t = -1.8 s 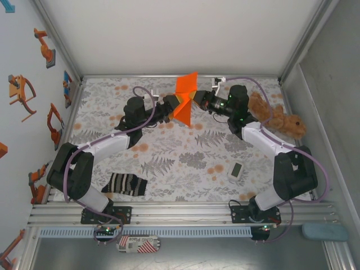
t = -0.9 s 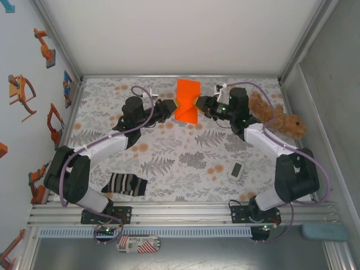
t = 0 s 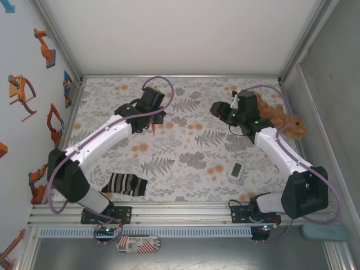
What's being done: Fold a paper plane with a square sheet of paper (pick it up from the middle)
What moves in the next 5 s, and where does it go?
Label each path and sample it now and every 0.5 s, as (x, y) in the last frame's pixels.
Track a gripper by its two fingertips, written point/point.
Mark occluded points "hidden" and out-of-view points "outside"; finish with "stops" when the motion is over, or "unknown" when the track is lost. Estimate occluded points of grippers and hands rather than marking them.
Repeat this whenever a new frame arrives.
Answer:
orange sheet of paper: (154, 117) (161, 127) (165, 133) (165, 133) (166, 134) (172, 136) (182, 140) stops
robot's left gripper: (154, 112)/(155, 112) (165, 128)/(165, 128) (174, 134)/(184, 135) (136, 127)/(154, 121) (123, 132)/(140, 123) (129, 133)/(145, 124) (143, 132)/(157, 123) (155, 139)/(168, 130) (158, 140)/(171, 131) (164, 145)/(174, 138) (169, 150)/(174, 147)
robot's right gripper: (212, 108)/(219, 112) (219, 112)/(226, 117) (221, 114)/(228, 119) (181, 127)/(190, 129) (163, 136)/(171, 137) (174, 143)/(182, 143) (177, 132)/(185, 133) (179, 137)/(186, 139) (181, 140)/(187, 142) stops

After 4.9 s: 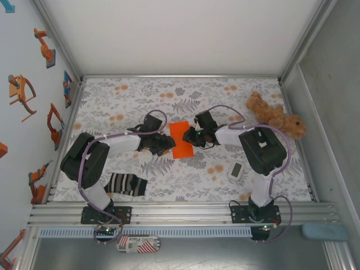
robot's left gripper: (169, 150)/(175, 147) (170, 149)/(174, 146) (170, 150)/(174, 147) (172, 150)/(175, 147) (174, 148)/(178, 145) (174, 143)/(178, 141) (175, 144)/(176, 143) (175, 142)/(175, 142) stops
robot's right gripper: (183, 139)/(186, 141) (182, 138)/(184, 139) (185, 144)/(187, 145) (186, 144)/(188, 146) (187, 145)/(188, 146) (187, 145)/(188, 146) (187, 142)/(191, 144) (187, 131)/(197, 133) (189, 137)/(204, 131) (179, 150)/(190, 139) (181, 152)/(189, 142)

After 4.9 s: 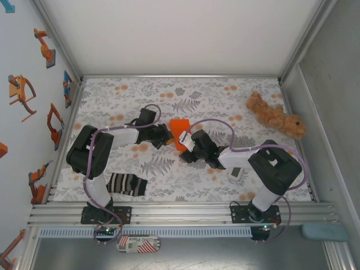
orange sheet of paper: (181, 136) (181, 136) (181, 136) (179, 137) (177, 141) (176, 143) stops
robot's left gripper: (175, 140)/(175, 140) (175, 140)/(175, 140) (175, 140)/(175, 140) (164, 136)/(168, 133) (173, 134)/(175, 132) (171, 138)/(173, 137) stops
robot's right gripper: (181, 152)/(190, 142) (181, 150)/(186, 143) (180, 148)/(182, 145) (179, 151)/(179, 151) (175, 155)/(175, 155) (174, 154)/(174, 154) (176, 152)/(176, 152) (178, 152)/(178, 152) stops

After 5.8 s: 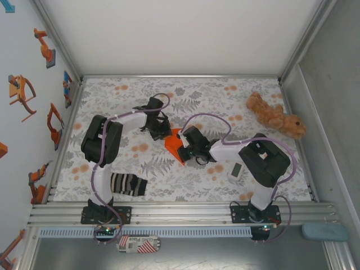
robot's left gripper: (170, 137)/(171, 136) (170, 137)/(171, 137) (171, 137)/(171, 137) (171, 137)/(171, 137) (170, 136)/(171, 136) (167, 134)/(169, 133) (175, 144)/(176, 143) (174, 148)/(175, 148) (172, 151)/(172, 150) stops

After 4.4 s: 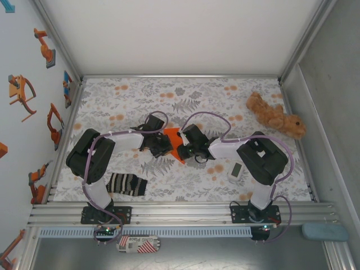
robot's left gripper: (172, 151)/(172, 151) (171, 151)/(172, 151) (171, 151)/(172, 151) (172, 150)/(172, 150) (172, 150)/(173, 149) (173, 150)/(174, 149) (172, 149)/(174, 149) (172, 150)/(174, 149) (172, 150)/(174, 149) (172, 150)/(174, 149) (175, 142)/(177, 141)
robot's right gripper: (179, 151)/(179, 151) (179, 150)/(179, 150) (183, 141)/(187, 141) (178, 148)/(180, 148) (178, 155)/(179, 155) (180, 155)/(180, 155) (180, 156)/(180, 156) (182, 154)/(183, 154) (181, 150)/(186, 150) stops

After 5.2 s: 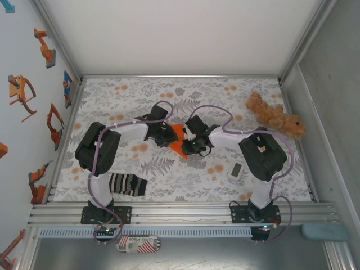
robot's right gripper: (184, 152)/(186, 151) (184, 152)/(187, 151) (184, 151)/(187, 151) (183, 144)/(184, 145) (178, 153)/(178, 153) (179, 153)/(179, 153) (179, 153)/(179, 153) (184, 155)/(184, 155) (189, 159)/(189, 159) (181, 150)/(181, 150) (181, 152)/(181, 152)

